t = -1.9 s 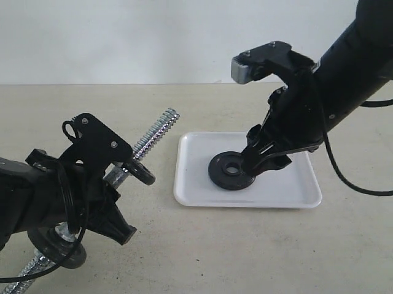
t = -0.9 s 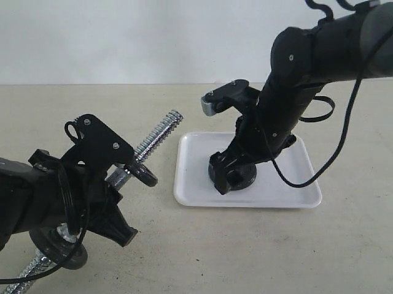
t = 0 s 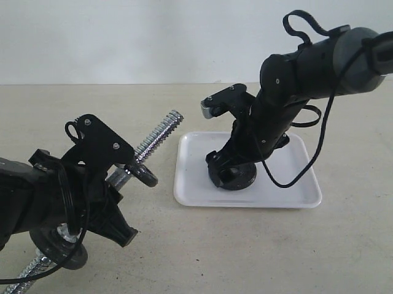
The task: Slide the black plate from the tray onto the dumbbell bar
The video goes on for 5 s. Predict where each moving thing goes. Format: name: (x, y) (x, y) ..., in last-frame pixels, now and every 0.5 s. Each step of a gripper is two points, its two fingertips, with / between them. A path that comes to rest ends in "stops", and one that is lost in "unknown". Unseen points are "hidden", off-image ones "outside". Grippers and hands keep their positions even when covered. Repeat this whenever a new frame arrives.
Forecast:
black weight plate: (232, 171) (232, 171) (231, 171) (231, 171) (231, 172) (232, 173) (240, 171) (248, 168) (258, 145) (273, 106) (266, 101)
chrome dumbbell bar with plates: (94, 205) (94, 205) (98, 207) (98, 207) (98, 207) (98, 207) (98, 212) (98, 216) (99, 215) (104, 212) (118, 199)
robot's left gripper: (107, 185)/(120, 196) (109, 185)/(121, 196) (113, 187)/(125, 198) (113, 187)/(125, 198) (113, 187)/(125, 198) (113, 187)/(125, 198) (113, 187)/(125, 198) (114, 199)/(125, 210) (114, 199)/(125, 210) (119, 194)/(129, 207) (137, 183)/(146, 196)
robot's right gripper: (216, 183)/(255, 158) (212, 191)/(249, 166) (207, 186)/(244, 162) (212, 191)/(248, 166) (213, 192)/(251, 167) (218, 192)/(252, 172) (218, 190)/(254, 172) (226, 176)/(265, 157) (232, 155)/(274, 135) (243, 112)/(294, 92) (236, 111)/(288, 95)

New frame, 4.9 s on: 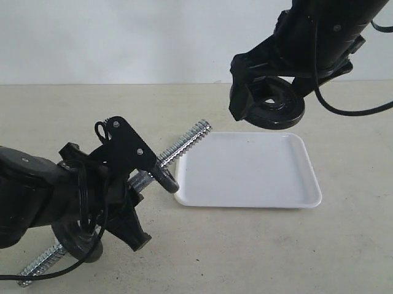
black weight plate: (271, 102) (245, 94) (237, 94) (241, 103) (247, 93) (241, 90) (234, 88) (232, 86) (229, 90) (220, 100) (222, 98)
chrome dumbbell bar with plates: (115, 202) (129, 188) (137, 185) (140, 190) (133, 182) (132, 180) (133, 181) (134, 181) (132, 183) stops
robot's left gripper: (131, 184)/(141, 196) (143, 168)/(153, 182) (150, 168)/(159, 183) (152, 170)/(160, 185) (142, 162)/(151, 176) (143, 163)/(153, 177) (144, 163)/(153, 178) (145, 164)/(154, 178) stops
robot's right gripper: (236, 111)/(288, 95) (224, 102)/(276, 88) (203, 100)/(255, 91) (209, 111)/(261, 100) (216, 103)/(269, 90) (210, 91)/(263, 81) (201, 92)/(254, 84) (200, 90)/(252, 81) (197, 96)/(249, 88) (191, 107)/(241, 100) (192, 108)/(242, 102)

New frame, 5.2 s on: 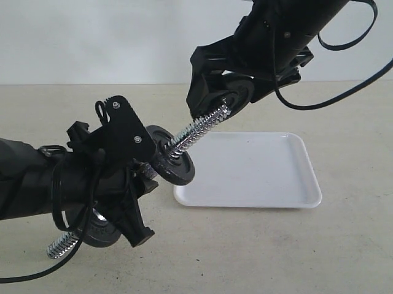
black weight plate: (222, 98) (221, 94) (222, 97) (220, 94) (219, 92) (218, 92) (211, 87) (204, 89) (197, 93) (186, 107) (172, 126)
chrome dumbbell bar with plates: (134, 185) (134, 184) (123, 178) (128, 182) (134, 185) (133, 183) (130, 181) (125, 185) (121, 188) (124, 186) (126, 185)
robot's left gripper: (146, 166)/(155, 181) (146, 166)/(156, 180) (133, 157)/(145, 169) (146, 164)/(157, 177) (149, 165)/(159, 178) (148, 163)/(159, 176) (140, 157)/(153, 167) (137, 158)/(150, 167) (138, 157)/(151, 167) (140, 157)/(153, 167) (141, 159)/(154, 169)
robot's right gripper: (192, 105)/(243, 98) (190, 100)/(242, 95) (191, 99)/(244, 95) (190, 95)/(242, 91) (190, 92)/(240, 87) (190, 92)/(241, 87) (208, 87)/(223, 87) (216, 86)/(217, 86) (216, 85)/(216, 85) (222, 73)/(222, 73) (226, 72)/(226, 72)

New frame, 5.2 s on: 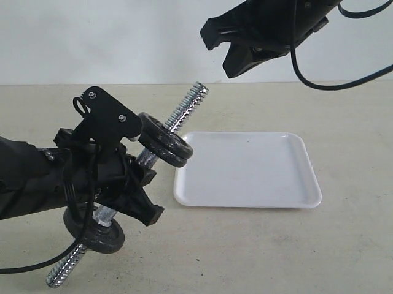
black weight plate: (166, 135) (166, 135) (164, 134) (154, 130) (143, 126) (132, 127) (131, 142) (132, 161) (123, 163) (152, 150) (152, 142)
chrome dumbbell bar with plates: (128, 185) (128, 185) (127, 185) (120, 184) (113, 183) (107, 186) (107, 197) (105, 209) (98, 208) (132, 195) (139, 184)
robot's left gripper: (141, 159)/(154, 169) (142, 159)/(154, 169) (142, 159)/(154, 169) (141, 158)/(154, 168) (119, 153)/(135, 159) (115, 155)/(131, 160) (114, 172)/(130, 176) (118, 188)/(133, 192) (105, 187)/(120, 190) (140, 175)/(154, 176) (144, 165)/(158, 164)
robot's right gripper: (227, 72)/(227, 72) (227, 74)/(227, 74) (208, 87)/(251, 77) (237, 103)/(240, 103) (243, 149)/(243, 149) (246, 219)/(246, 219) (226, 219)/(226, 219) (225, 219)/(225, 219) (225, 252)/(225, 252) (222, 281)/(222, 281) (222, 288)/(222, 288)

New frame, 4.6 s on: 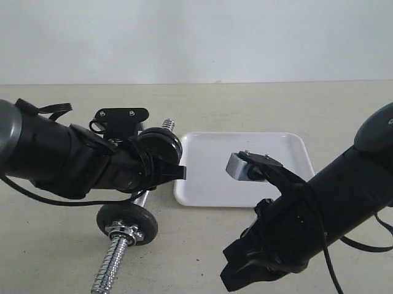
black weight plate: (159, 147) (150, 140) (150, 139) (153, 139) stops
chrome dumbbell bar with plates: (141, 192) (139, 183) (137, 181) (139, 181) stops
robot's left gripper: (146, 173)/(159, 174) (141, 164)/(155, 163) (139, 161)/(153, 161) (116, 141)/(169, 140) (122, 146)/(174, 145) (124, 147)/(177, 145) (108, 44)/(171, 33) outside outside stops
robot's right gripper: (223, 286)/(223, 286) (221, 288)/(221, 288) (217, 277)/(217, 277) (217, 277)/(217, 277) (218, 273)/(218, 273) (215, 273)/(215, 273) (202, 285)/(202, 285) outside (165, 283)/(165, 283) (160, 202)/(160, 202) outside

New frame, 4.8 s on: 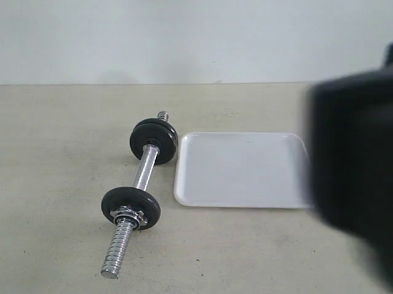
robot's left gripper: outside outside outside outside outside/(8, 281) outside/(7, 283) outside outside outside stops
robot's right gripper: (307, 153)/(307, 153) outside outside outside outside outside outside outside outside outside outside

